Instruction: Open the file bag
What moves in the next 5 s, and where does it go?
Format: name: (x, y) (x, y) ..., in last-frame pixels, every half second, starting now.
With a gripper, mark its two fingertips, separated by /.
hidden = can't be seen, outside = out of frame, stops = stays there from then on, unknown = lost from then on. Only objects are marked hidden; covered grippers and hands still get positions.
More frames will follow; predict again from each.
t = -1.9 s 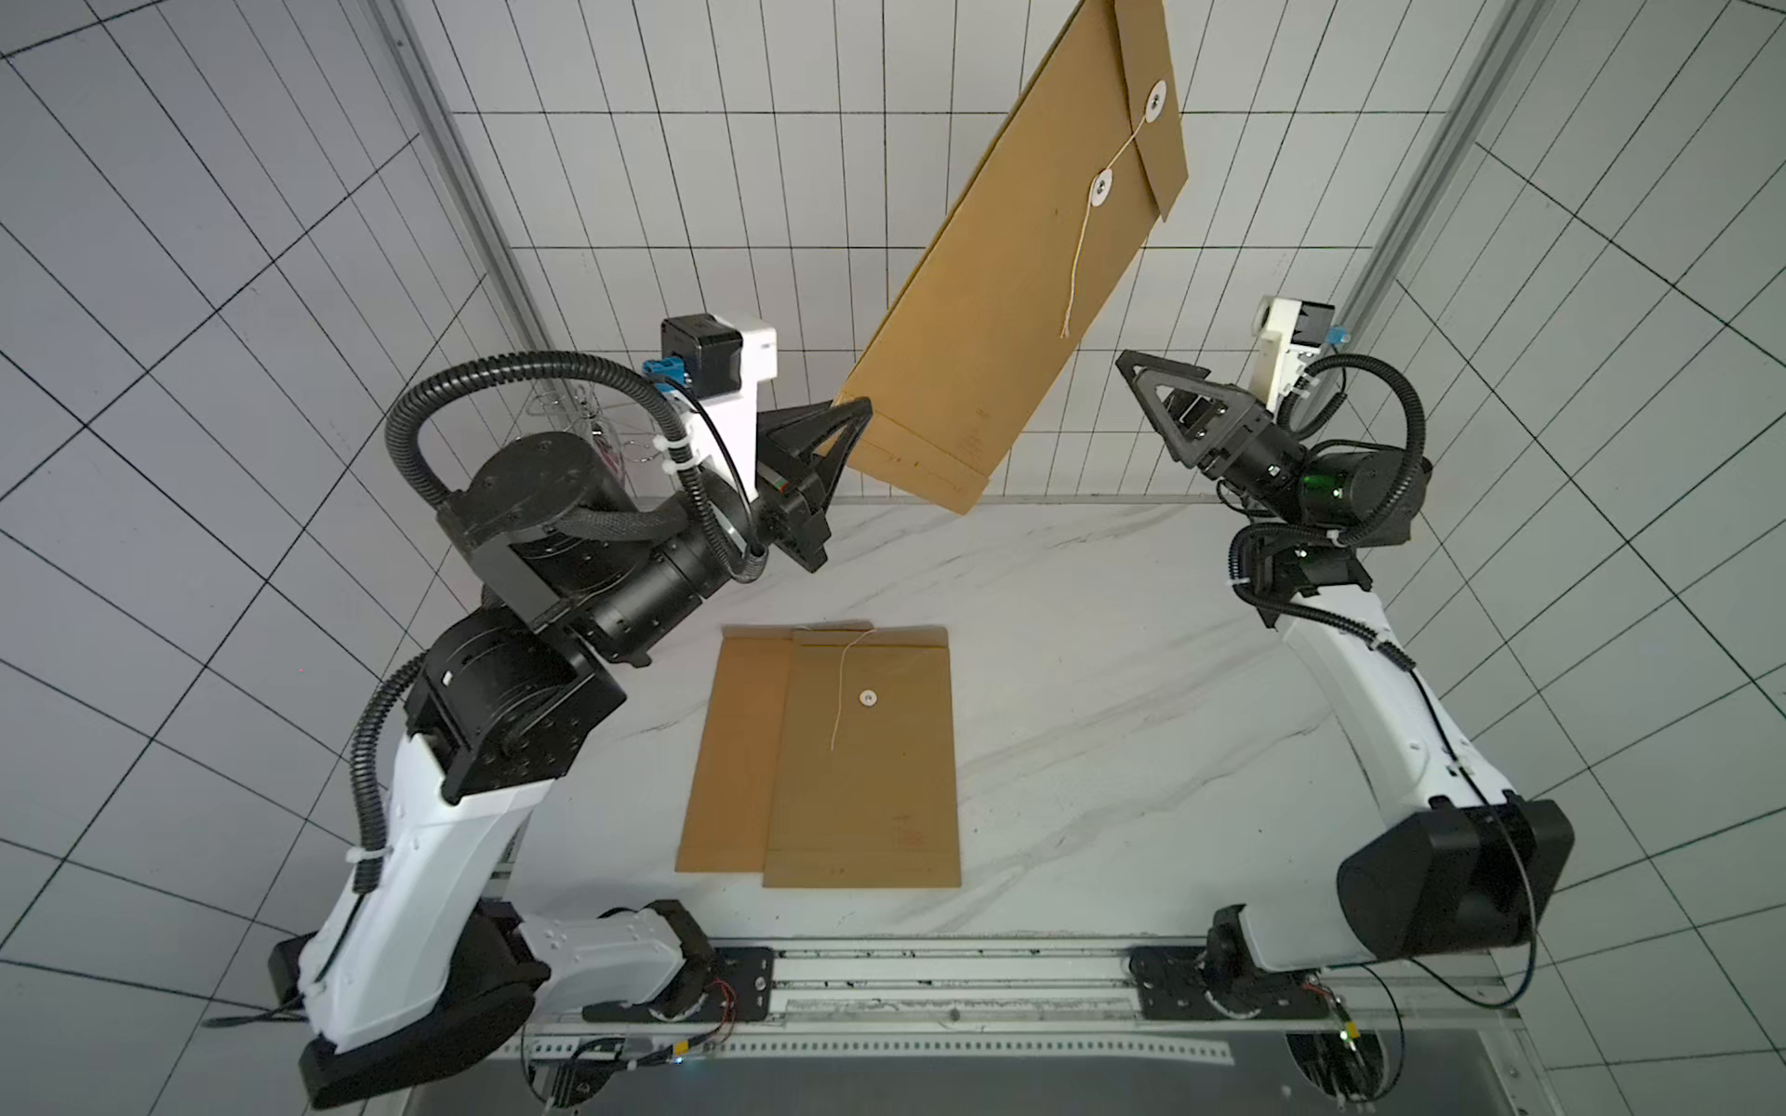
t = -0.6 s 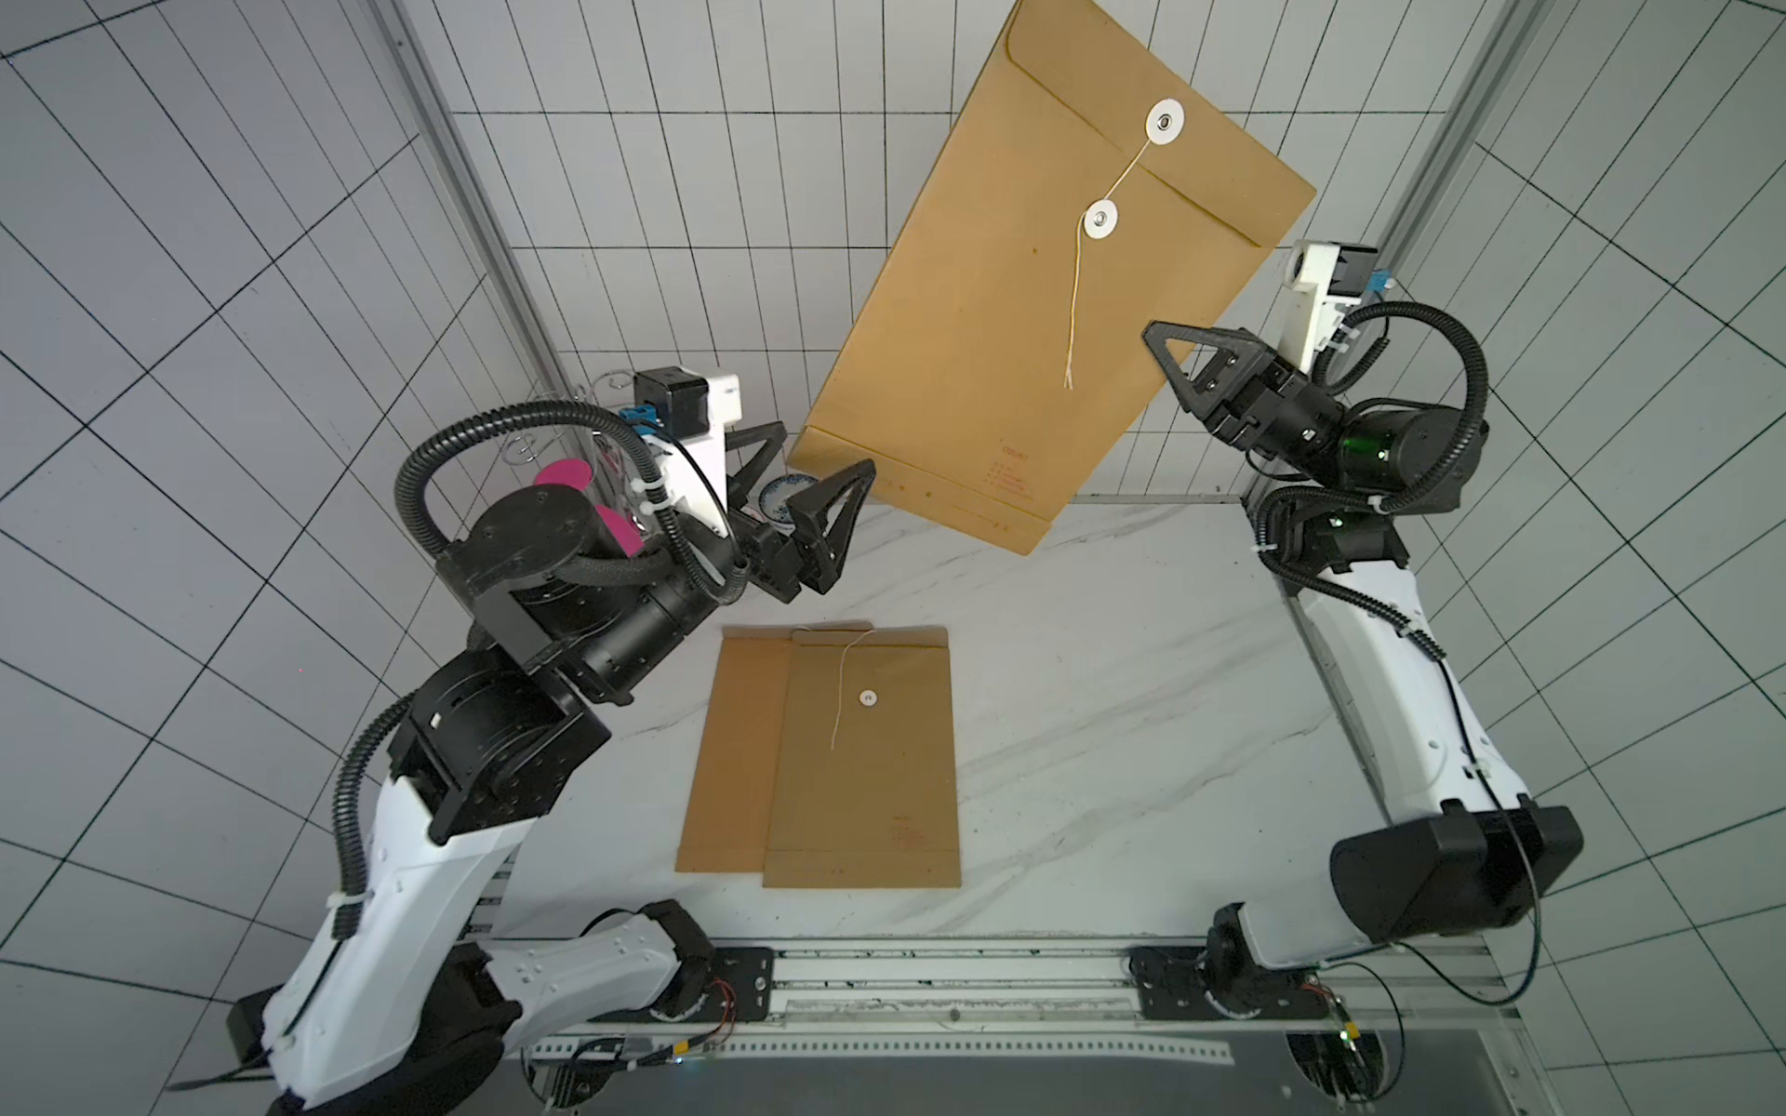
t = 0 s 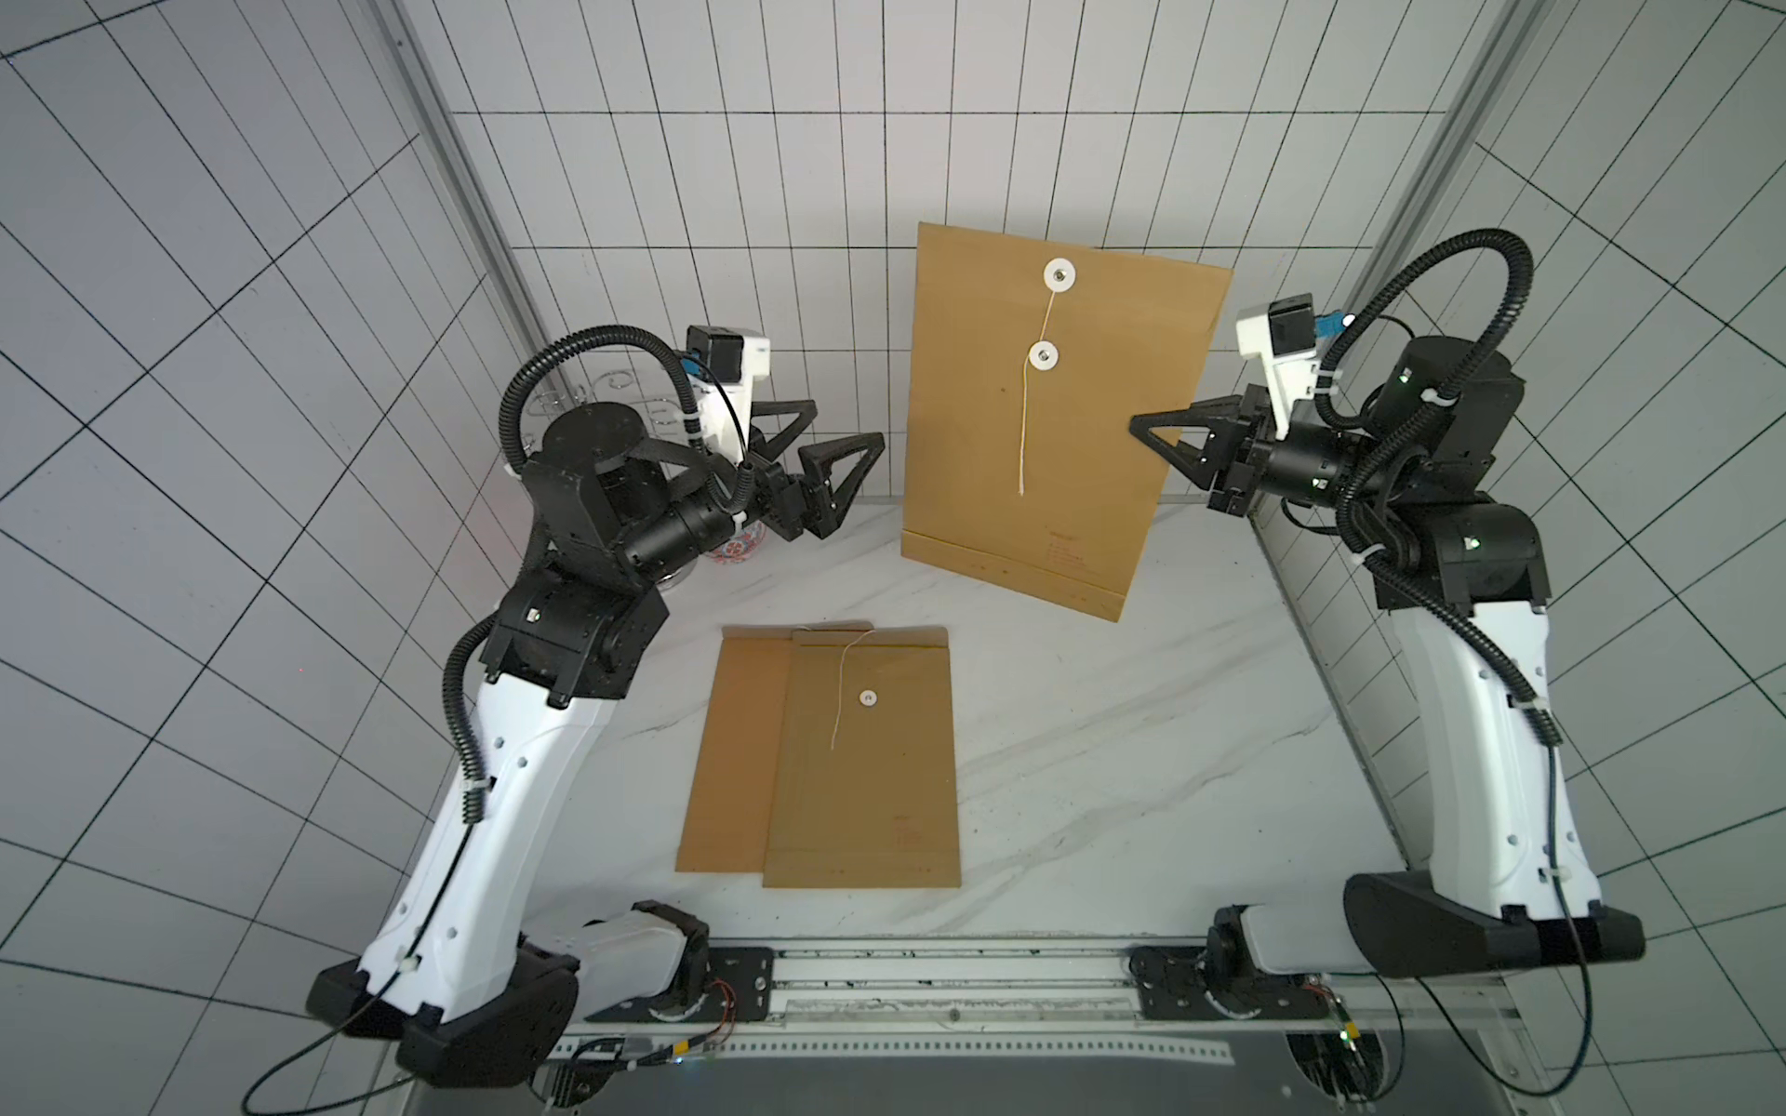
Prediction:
brown paper file bag: (1055, 407) (1045, 426) (1034, 445) (1024, 463) (1032, 483) (1028, 480) (918, 430) (918, 453) (931, 466) stops
robot's left gripper: (817, 409)/(880, 441) (844, 407)/(885, 457) (886, 426)/(902, 495) (927, 463)/(926, 525) (902, 484)/(902, 517) (908, 485)/(908, 485) (836, 433)/(836, 433) (849, 452)/(849, 452) (865, 476)/(865, 476) (875, 488)/(875, 488) (879, 490)/(879, 490)
robot's right gripper: (1132, 423)/(1133, 422) (1127, 472)/(1127, 470) (1143, 481)/(1143, 479) (1134, 478)/(1134, 476) (1142, 484)/(1142, 482) (1139, 483)/(1139, 481) (1153, 498)/(1191, 455) (1044, 562)/(1070, 528) (985, 567)/(995, 528) (965, 559)/(969, 523) (949, 555)/(947, 524)

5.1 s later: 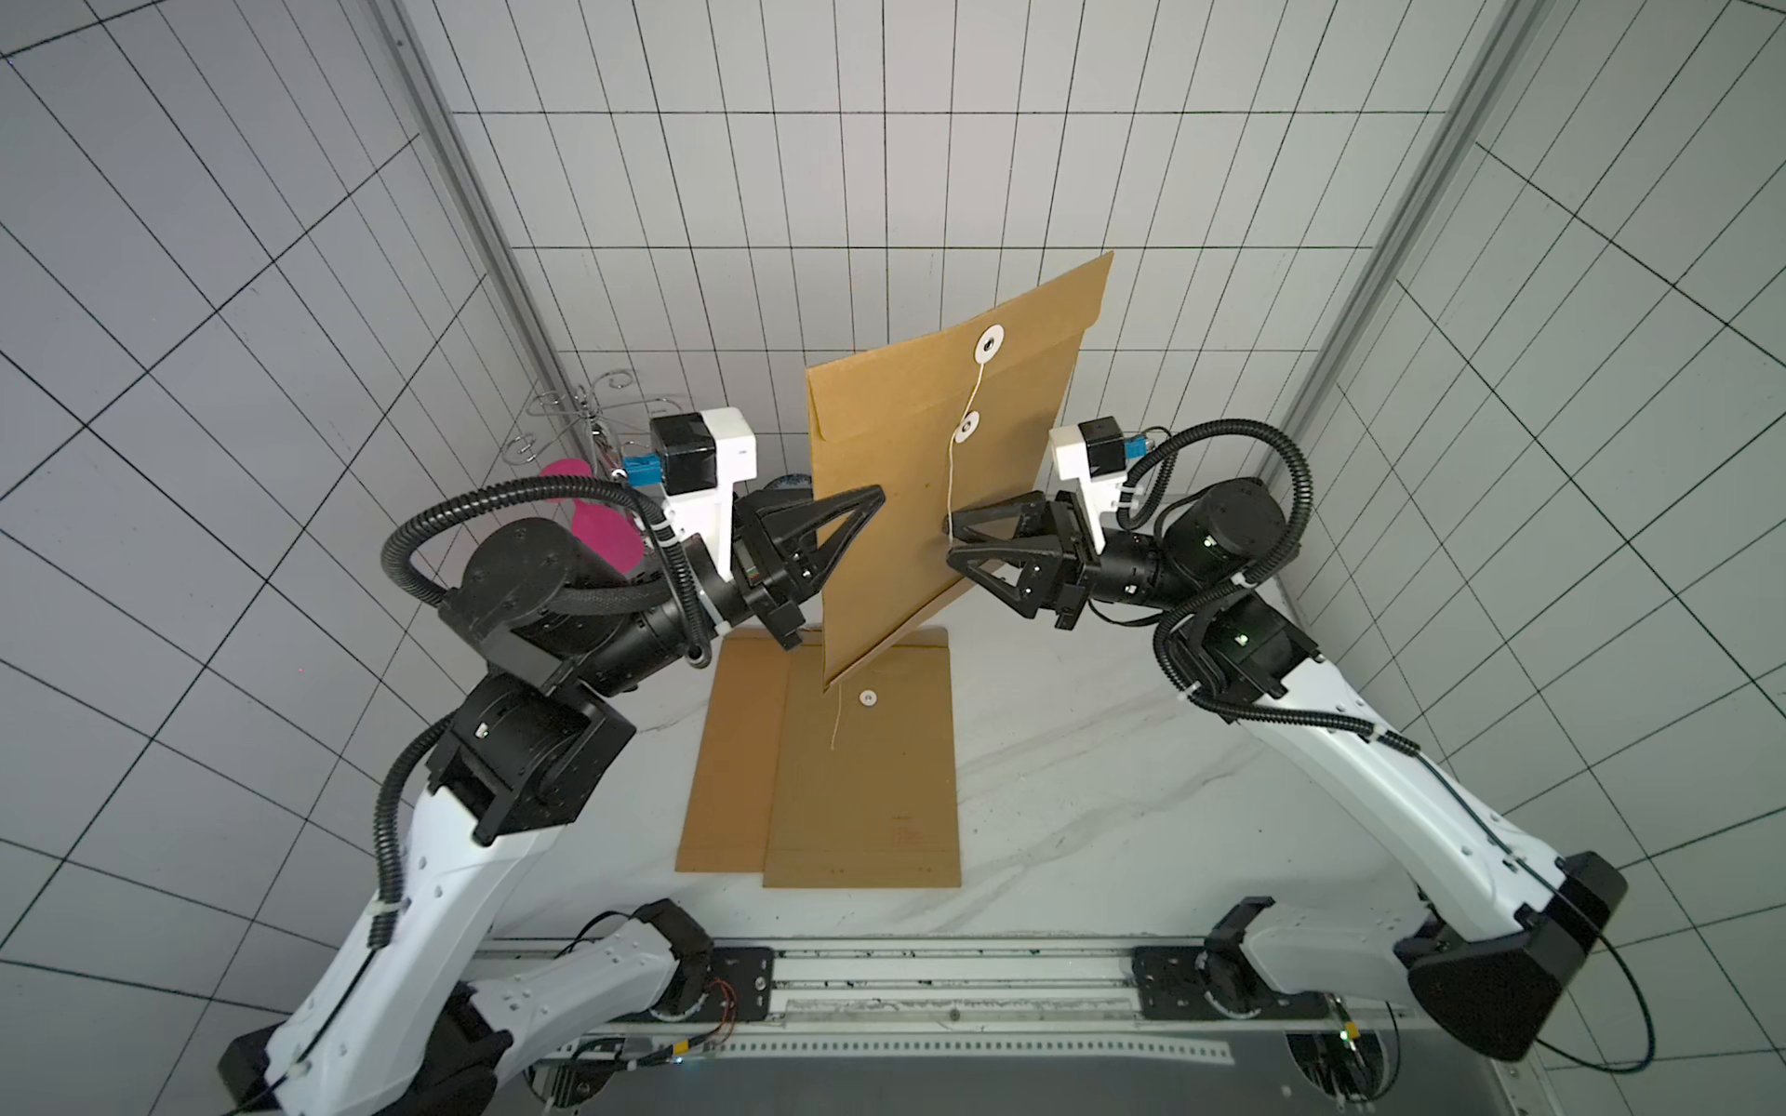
brown paper file bag: (938, 460) (943, 463) (943, 471) (925, 494) (910, 516) (910, 554) (910, 586) (912, 586) (932, 572) (941, 547) (948, 519)
robot's left gripper: (880, 491)/(880, 491) (881, 491)/(881, 491) (877, 486)/(877, 486) (878, 486)/(878, 486) (879, 503)/(879, 503) (895, 531)/(895, 531) (898, 558)/(898, 558) (893, 560)/(893, 560) (893, 561)/(893, 561) (891, 540)/(891, 540) (886, 524)/(886, 524)
robot's right gripper: (948, 552)/(946, 523) (941, 544)/(940, 533) (939, 544)/(939, 543) (946, 544)/(946, 543) (948, 538)/(948, 537) (955, 531)/(955, 530) (980, 514)/(981, 513) (1044, 475)/(1045, 474) (1051, 486)/(1052, 485) (1046, 506)/(1047, 506) (1033, 539)/(1034, 538)

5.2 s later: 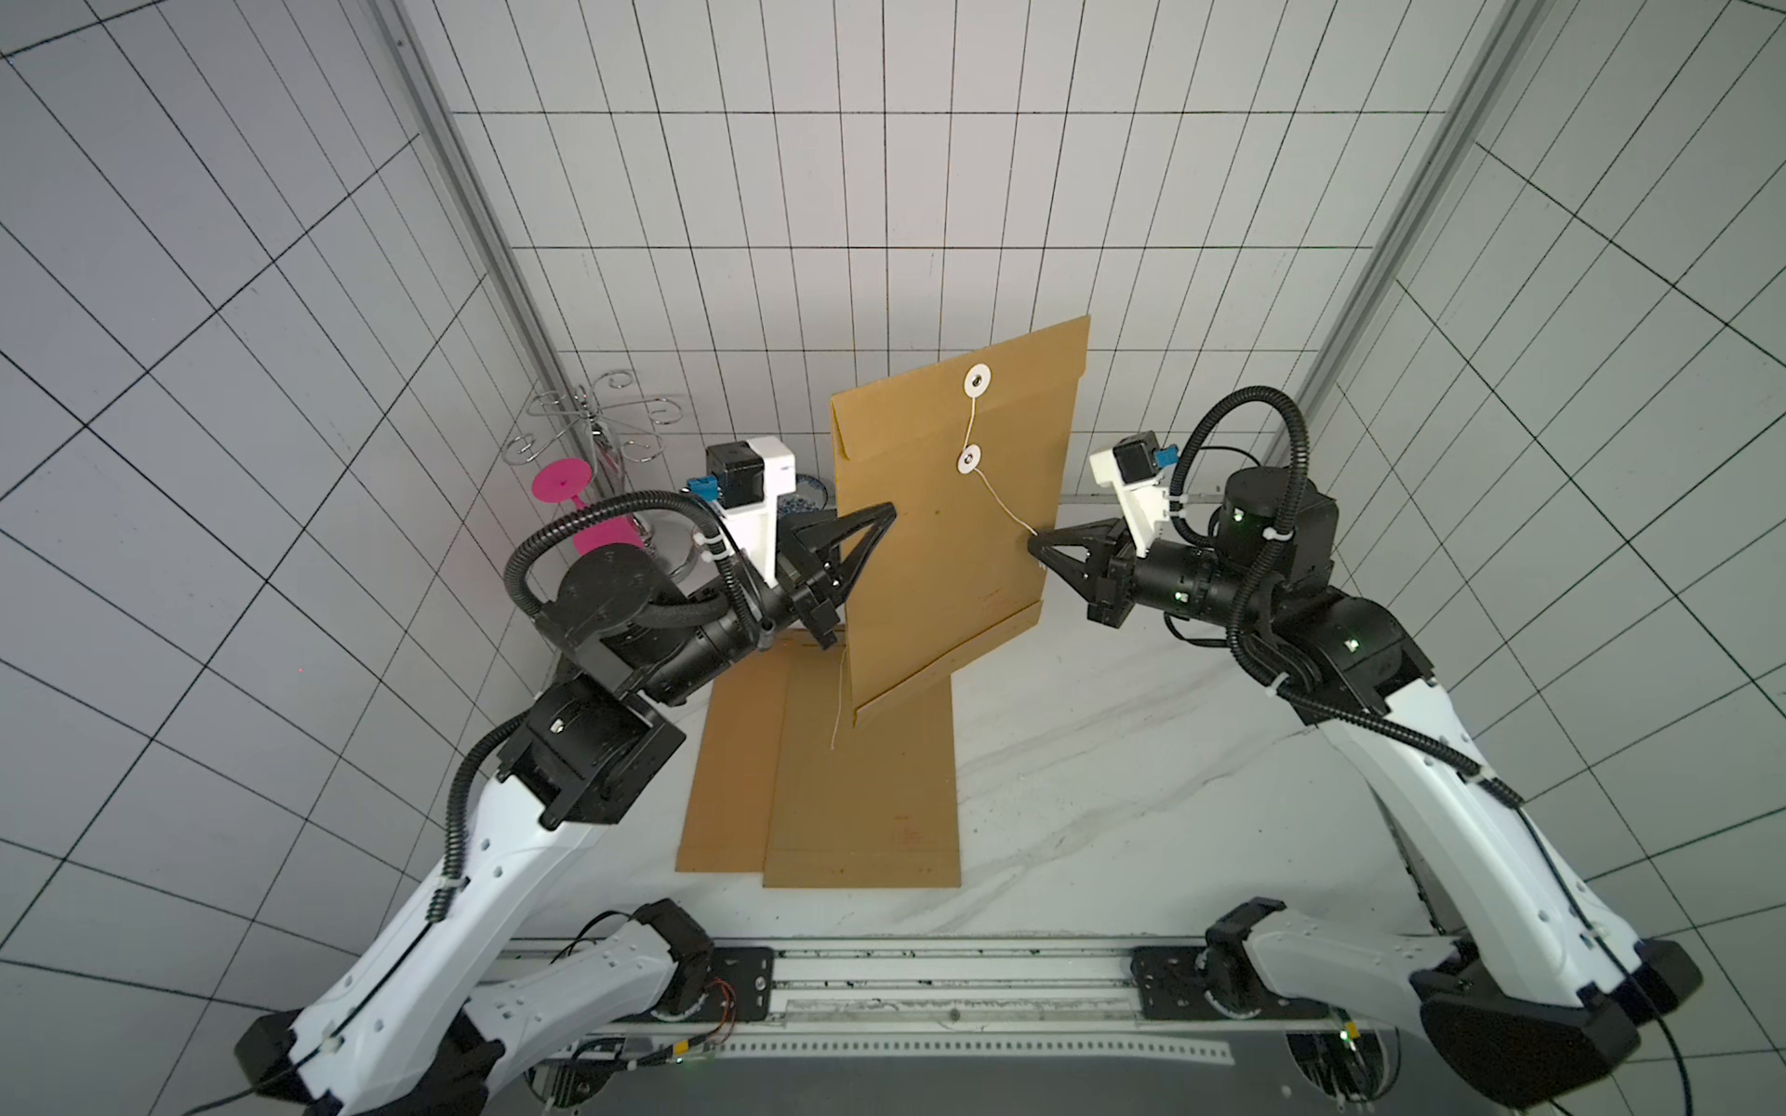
brown paper file bag: (952, 508) (966, 472) (974, 452) (976, 454) (972, 496) (966, 547) (954, 581) (944, 607) (942, 621) stops
robot's left gripper: (891, 508)/(891, 508) (905, 473)/(905, 473) (919, 445)/(919, 445) (923, 442)/(923, 442) (951, 471)/(951, 471) (951, 528)/(951, 528) (945, 556)/(945, 556) (942, 578)/(942, 578) (939, 586)/(939, 586) (933, 605)/(933, 605) (919, 607)/(919, 607)
robot's right gripper: (1030, 543)/(1031, 542) (1025, 547)/(1025, 547) (1005, 550)/(1005, 549) (988, 555)/(989, 554) (977, 563)/(978, 562) (979, 560)/(980, 559) (991, 551)/(992, 550) (1001, 540)/(1002, 540) (1013, 536)/(1013, 535) (1054, 525)/(1055, 524) (1090, 520)/(1091, 519)

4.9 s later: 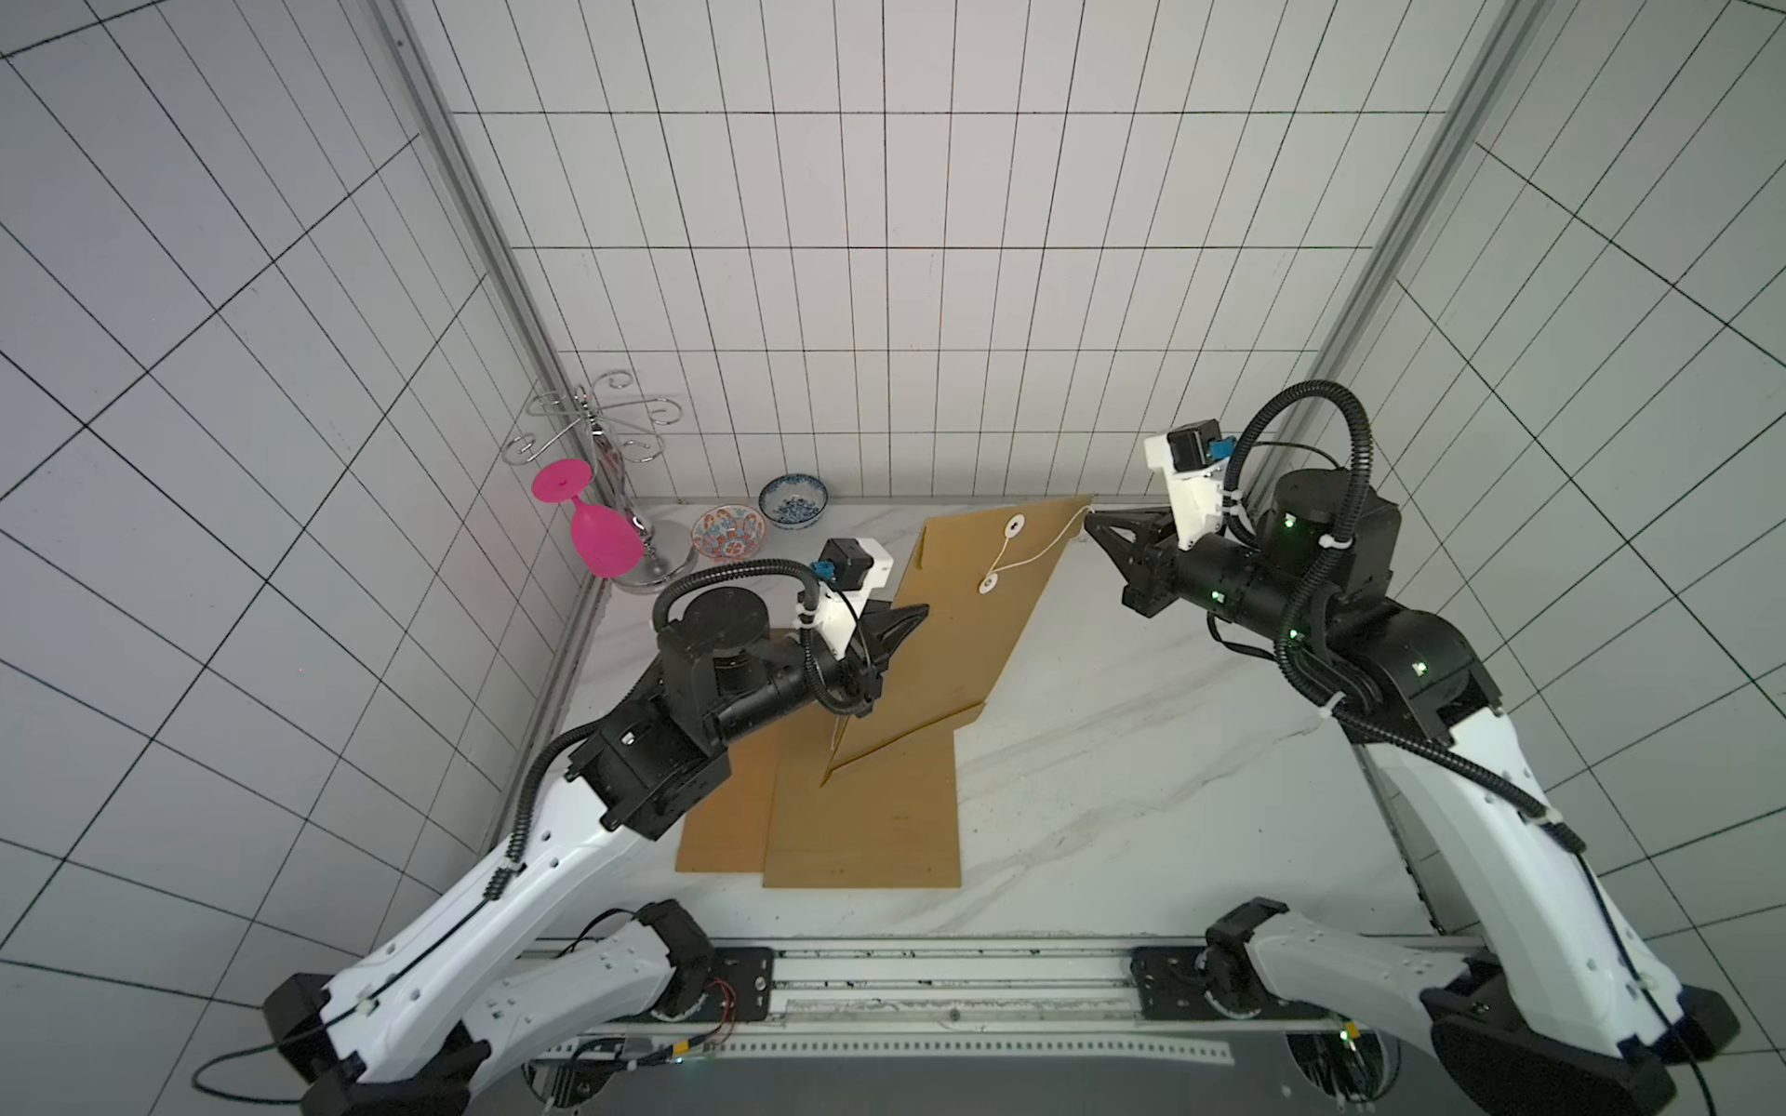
brown paper file bag: (943, 628) (938, 636) (933, 622) (942, 586) (959, 532) (956, 487) (956, 440) (950, 450) (953, 484) (962, 535) (960, 569)
robot's left gripper: (924, 608)/(924, 608) (909, 613)/(909, 613) (898, 610)/(898, 610) (889, 579)/(889, 579) (897, 525)/(897, 525) (893, 478)/(893, 478) (899, 444)/(899, 444) (931, 444)/(931, 444) (939, 465)/(939, 465) (960, 514)/(960, 514) (960, 539)/(960, 539)
robot's right gripper: (1087, 521)/(1089, 520) (1099, 518)/(1100, 518) (1101, 524)/(1103, 523) (1101, 530)/(1102, 530) (1097, 533)/(1098, 532) (1082, 541)/(1083, 540) (1034, 551)/(1035, 550) (1000, 554)/(1000, 553) (991, 557)/(991, 557) (983, 542)/(983, 541) (989, 530)/(990, 529)

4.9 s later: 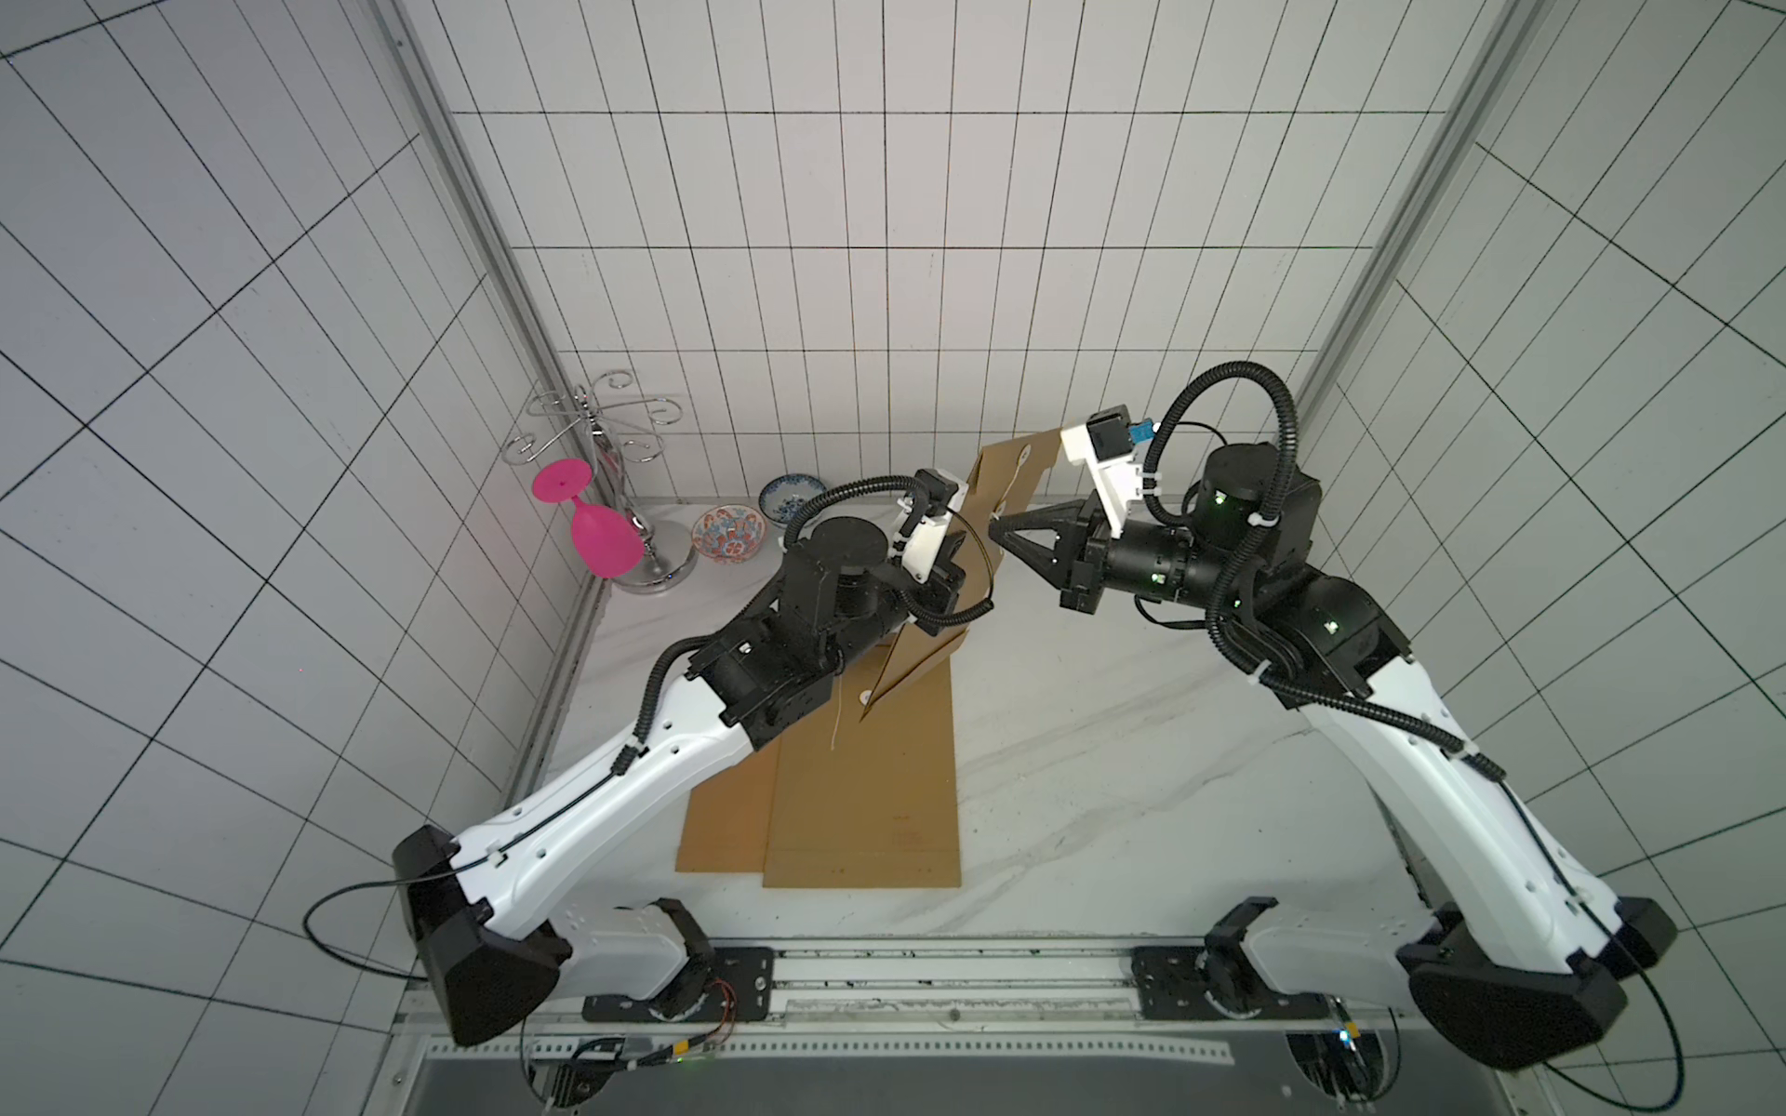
brown paper file bag: (960, 566) (960, 580) (954, 586) (941, 611) (924, 613) (922, 621) (924, 631) (932, 619) (941, 578) (932, 555) (923, 491)
robot's left gripper: (960, 537)/(960, 537) (960, 551)/(960, 551) (955, 560)/(955, 560) (941, 588)/(941, 588) (903, 590)/(903, 590) (905, 615)/(905, 615) (897, 611)/(897, 611) (890, 601)/(890, 601) (882, 570)/(882, 570) (874, 552)/(874, 552) (860, 463)/(860, 463)
robot's right gripper: (989, 530)/(990, 529) (996, 529)/(997, 528) (1007, 523)/(1008, 523) (1055, 505)/(1057, 504) (1089, 500)/(1090, 499) (1111, 493)/(1112, 492) (1120, 506)/(1122, 505) (1119, 523)/(1120, 523) (1111, 540)/(1113, 540) (1105, 552)/(1106, 552) (1035, 578)/(1036, 577)

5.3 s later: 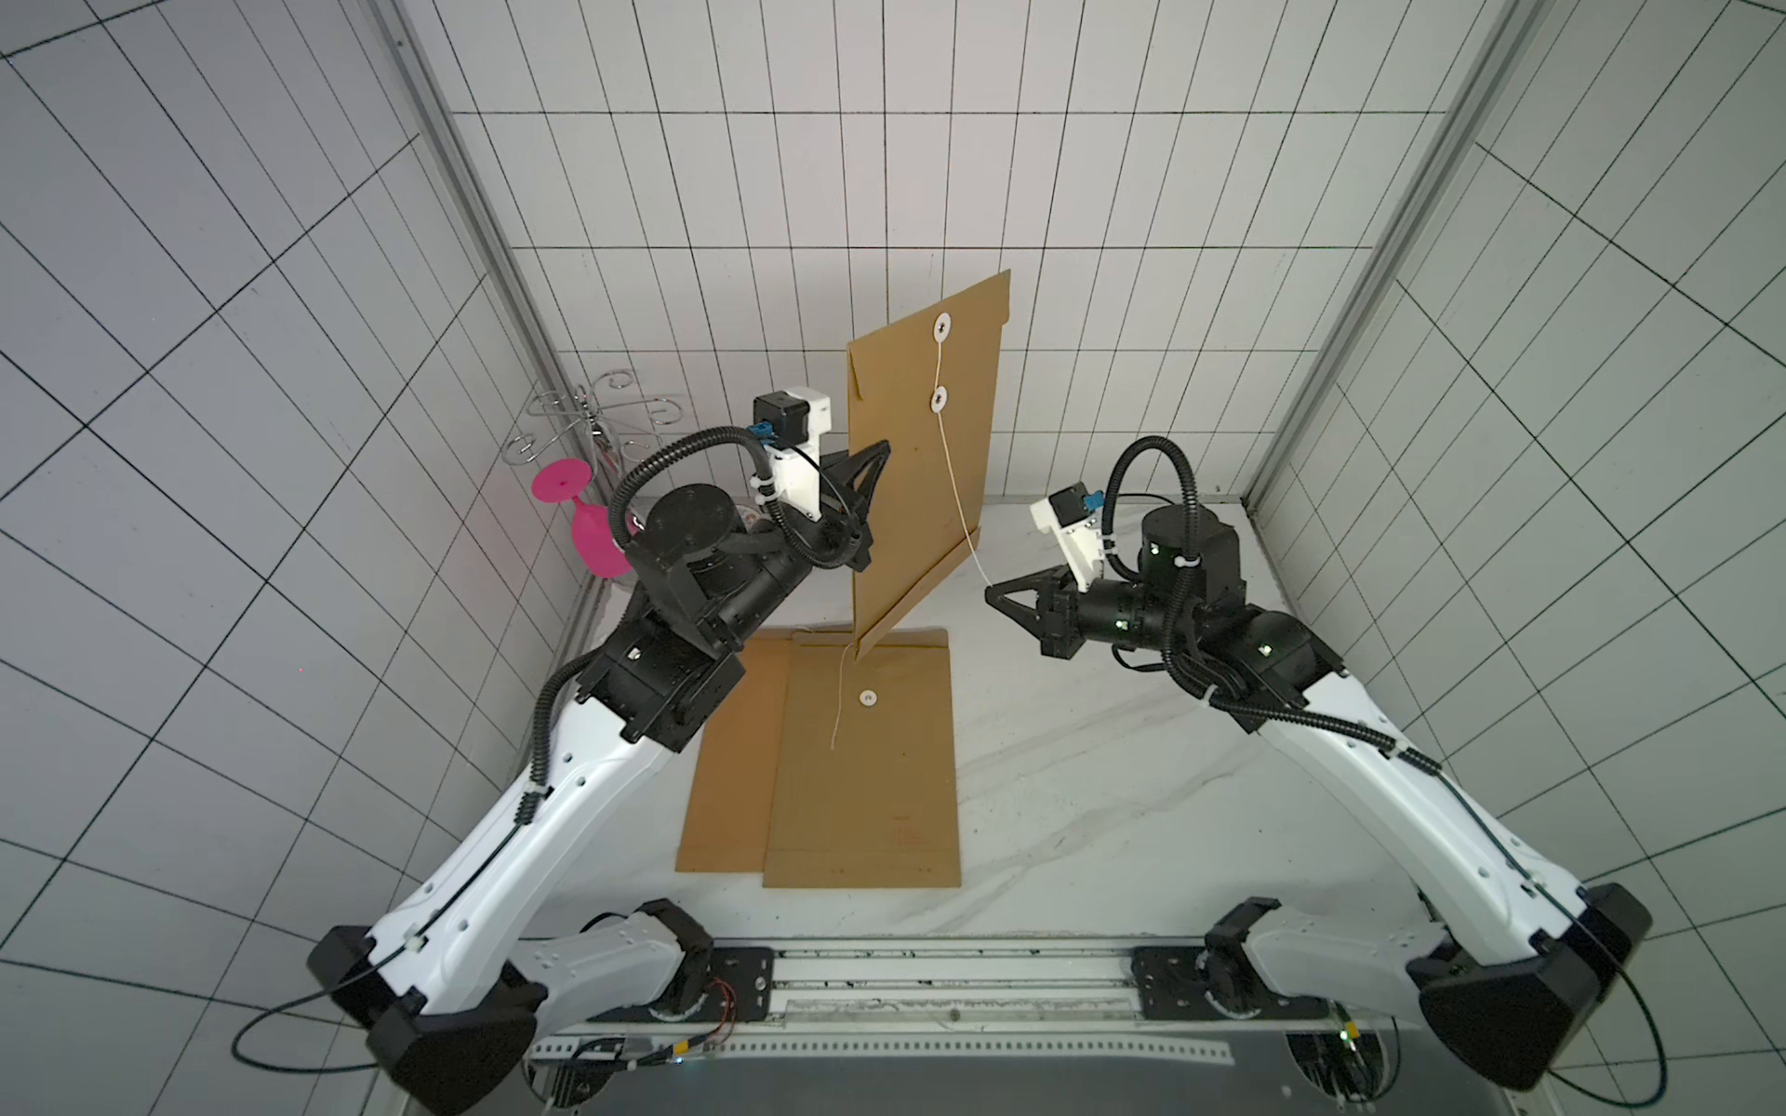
brown paper file bag: (918, 452) (929, 474) (924, 502) (914, 536) (909, 566) (893, 572) (891, 608) (911, 631) (910, 633) (912, 596) (929, 533)
robot's left gripper: (883, 446)/(883, 446) (910, 461)/(910, 461) (914, 479)/(914, 479) (914, 505)/(914, 505) (914, 535)/(914, 535) (886, 541)/(886, 541) (893, 582)/(893, 582) (907, 607)/(907, 607) (913, 619)/(913, 619) (877, 558)/(877, 558) (866, 524)/(866, 524)
robot's right gripper: (985, 596)/(986, 596) (959, 601)/(960, 600) (953, 598)/(954, 597) (959, 584)/(960, 583) (965, 572)/(966, 572) (1037, 514)/(1038, 513) (1173, 392)/(1175, 391) (1228, 340)/(1229, 340) (1204, 352)/(1238, 362) (1212, 425)/(1257, 435) (1101, 467)/(1113, 424)

